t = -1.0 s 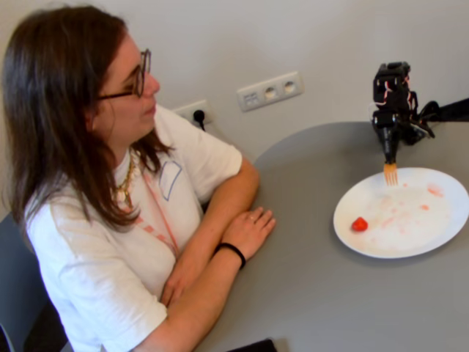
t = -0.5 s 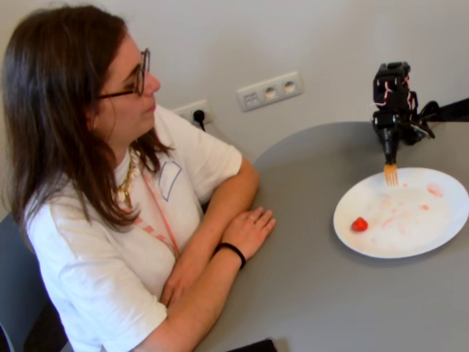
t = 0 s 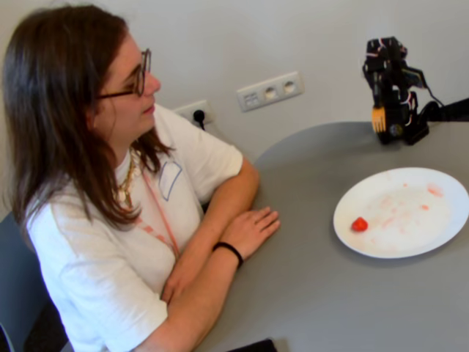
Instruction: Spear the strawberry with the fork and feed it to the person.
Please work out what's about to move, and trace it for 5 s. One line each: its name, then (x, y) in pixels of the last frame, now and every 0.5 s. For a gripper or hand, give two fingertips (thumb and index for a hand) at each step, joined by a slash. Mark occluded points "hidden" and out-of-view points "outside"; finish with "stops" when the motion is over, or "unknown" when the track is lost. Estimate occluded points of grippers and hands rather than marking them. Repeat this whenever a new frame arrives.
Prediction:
red strawberry: (359, 224) (359, 224) (360, 223) (360, 221) (347, 188) (287, 55) (241, 49) (195, 65) hidden hidden hidden
small wooden fork: (378, 116) (332, 170) (344, 186) (356, 201) (349, 177) (297, 51) (253, 48) (211, 58) (228, 30) (245, 2) (363, 44)
black robot gripper: (378, 108)/(380, 110) (331, 163)/(336, 165) (343, 180)/(348, 181) (355, 196)/(360, 196) (348, 172)/(352, 173) (298, 48)/(301, 55) (256, 45)/(257, 54) (217, 55)/(218, 64) (238, 28)/(239, 34) (258, 0)/(259, 5) (362, 37)/(367, 40)
human hand on the left: (166, 282)/(161, 304) (166, 282)/(160, 304) (166, 282)/(160, 304) (166, 282)/(160, 304) (166, 282)/(161, 304) (167, 281)/(162, 303) (170, 280)/(166, 300) (175, 279)/(170, 296) (172, 280)/(168, 298) stops

